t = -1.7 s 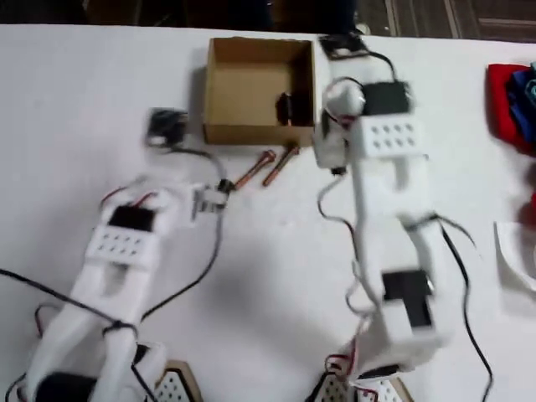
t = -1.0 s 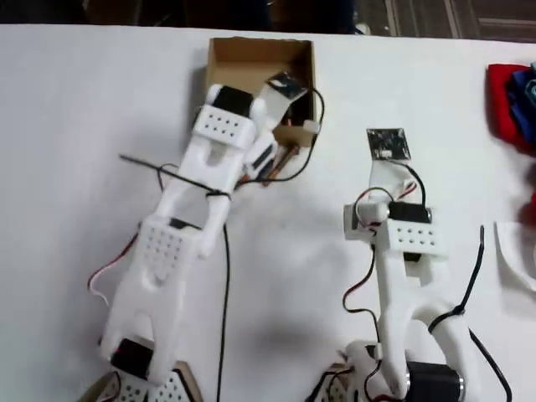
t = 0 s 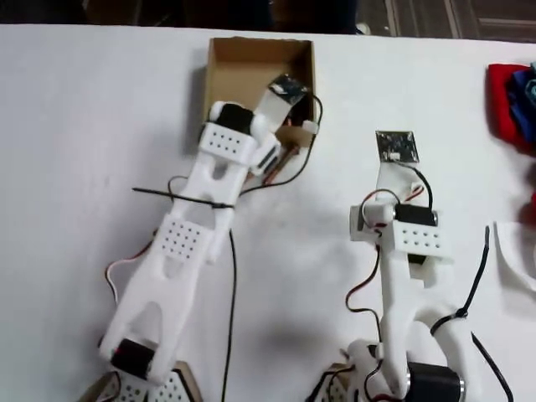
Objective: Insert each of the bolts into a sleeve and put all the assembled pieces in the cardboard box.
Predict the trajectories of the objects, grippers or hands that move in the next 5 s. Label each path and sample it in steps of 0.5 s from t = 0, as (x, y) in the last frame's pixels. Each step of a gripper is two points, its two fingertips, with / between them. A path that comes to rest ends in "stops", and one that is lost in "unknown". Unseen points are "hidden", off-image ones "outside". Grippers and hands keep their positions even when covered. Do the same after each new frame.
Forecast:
copper bolt: (255, 170) hidden hidden hidden hidden hidden (245, 166) (253, 149) (272, 140) (296, 143) (307, 146)
black sleeve: hidden hidden hidden hidden hidden hidden hidden (340, 213) (316, 201) (305, 198) hidden
left gripper: (240, 159)/(262, 172) (243, 160)/(262, 172) (245, 162)/(263, 173) (247, 163)/(263, 173) (249, 165)/(260, 173) (250, 167)/(258, 173) (241, 160)/(251, 165) (247, 145)/(259, 149) (266, 136)/(279, 141) (289, 139)/(303, 145) (300, 143)/(314, 149)
right gripper: (368, 227)/(380, 227) (368, 227)/(380, 227) (368, 227)/(380, 227) (368, 227)/(380, 227) (368, 228)/(380, 228) (368, 229)/(380, 229) (359, 228)/(372, 228) (331, 215)/(347, 212) (307, 203)/(323, 197) (297, 201)/(312, 195) (299, 197)/(314, 192)

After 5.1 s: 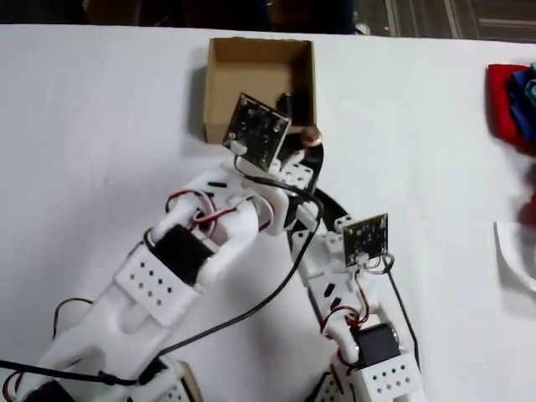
copper bolt: (308, 147) (312, 156) (308, 176) (309, 185) (303, 183) (289, 138) (276, 92) (265, 59) (269, 76) (272, 94) (274, 105)
black sleeve: hidden hidden (308, 191) (308, 192) (303, 182) (289, 136) (276, 89) (265, 55) (268, 73) (271, 90) (273, 100)
left gripper: (301, 144)/(316, 150) (305, 152)/(319, 158) (300, 171)/(315, 179) (293, 175)/(311, 182) (263, 168)/(281, 170) (222, 176)/(240, 178) (182, 184)/(198, 186) (149, 191)/(165, 193) stops
right gripper: (300, 197)/(315, 191) (301, 197)/(316, 191) (301, 196)/(316, 190) (301, 197)/(316, 191) (296, 187)/(311, 182) (283, 140)/(297, 135) (270, 93)/(283, 89) (259, 59)/(272, 55) (262, 75)/(275, 73) (265, 92)/(278, 90) (266, 103)/(280, 101)

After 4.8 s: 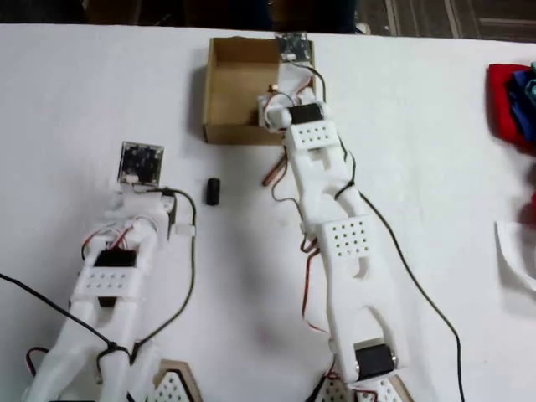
copper bolt: (274, 105) hidden hidden (268, 115) hidden (268, 115) stops
black sleeve: (273, 100) hidden hidden (265, 110) hidden (265, 110) stops
left gripper: (150, 193)/(166, 195) (150, 193)/(166, 195) (150, 193)/(166, 195) (150, 193)/(166, 195) (122, 190)/(139, 189) (94, 192)/(111, 188) (94, 192)/(111, 188) (94, 192)/(111, 188) (94, 192)/(111, 188) (98, 192)/(116, 188) (152, 179)/(170, 182)
right gripper: (267, 102)/(280, 100) (264, 104)/(279, 102) (260, 106)/(279, 104) (268, 92)/(287, 90) (236, 107)/(256, 102) (199, 173)/(220, 168) (195, 187)/(216, 180) (204, 192)/(223, 185) (203, 193)/(215, 188) (213, 193)/(225, 190) (318, 92)/(331, 90)

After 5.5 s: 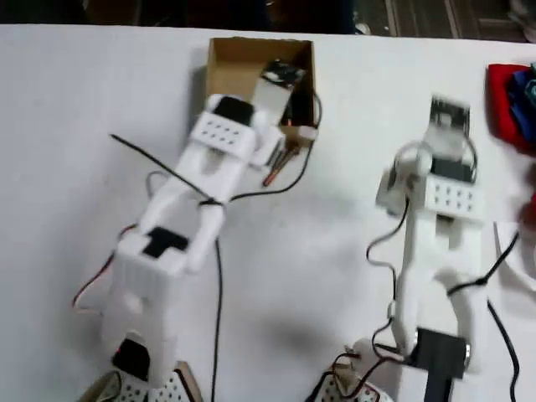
copper bolt: (281, 165) (281, 165) hidden hidden hidden hidden hidden (232, 163) (226, 143) (269, 135) (295, 133)
black sleeve: hidden hidden hidden hidden hidden hidden hidden (383, 207) (325, 212) (319, 192) hidden
left gripper: (248, 149)/(268, 158) (268, 159)/(288, 169) (271, 157)/(290, 167) (268, 162)/(285, 173) (270, 164)/(284, 174) (272, 166)/(282, 174) (267, 167)/(276, 173) (237, 162)/(249, 167) (220, 142)/(234, 146) (262, 133)/(276, 137) (288, 131)/(302, 136)
right gripper: (389, 192)/(401, 194) (384, 222)/(395, 224) (384, 222)/(395, 224) (384, 222)/(395, 224) (384, 222)/(395, 224) (384, 222)/(395, 224) (382, 220)/(395, 223) (376, 213)/(391, 216) (317, 217)/(332, 215) (311, 197)/(327, 194) (310, 187)/(326, 184)

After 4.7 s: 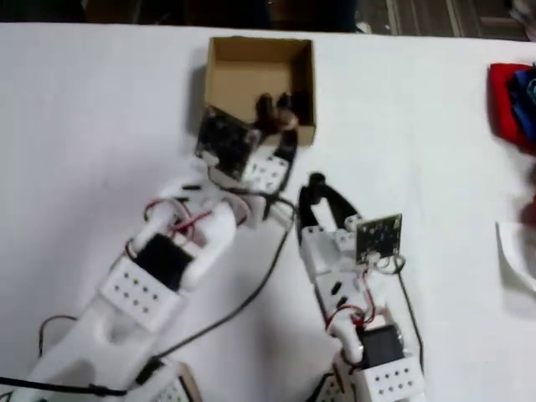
copper bolt: (286, 131) (302, 135) (318, 138) (325, 154) (323, 165) (321, 175) (334, 171) (334, 130) (280, 61) (260, 70) (248, 100)
black sleeve: (317, 184) hidden hidden hidden (322, 177) (321, 178) (334, 171) (334, 129) (280, 56) (259, 65) (246, 94)
left gripper: (278, 129)/(292, 134) (295, 133)/(309, 138) (311, 136)/(326, 142) (318, 149)/(333, 156) (311, 157)/(329, 165) (290, 150)/(315, 162) (227, 159)/(251, 164) (156, 182)/(176, 185) (152, 196)/(170, 198) stops
right gripper: (308, 189)/(324, 186) (311, 186)/(327, 183) (313, 183)/(329, 179) (315, 183)/(331, 179) (314, 183)/(330, 179) (314, 184)/(329, 180) (326, 176)/(342, 173) (325, 134)/(341, 132) (273, 62)/(287, 60) (253, 70)/(266, 68) (240, 97)/(253, 95)

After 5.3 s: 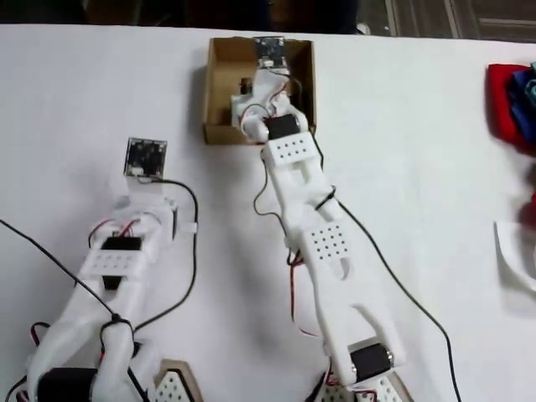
left gripper: (151, 199)/(168, 201) (151, 199)/(168, 201) (151, 199)/(168, 201) (151, 199)/(168, 201) (121, 178)/(142, 180) (125, 233)/(145, 234) (137, 272)/(155, 273) stops
right gripper: (240, 97)/(253, 95) (240, 98)/(252, 96) (240, 98)/(252, 96) (240, 99)/(258, 96) (285, 84)/(305, 82) (334, 121)/(358, 123) (346, 247)/(367, 249) (348, 284)/(364, 281) stops

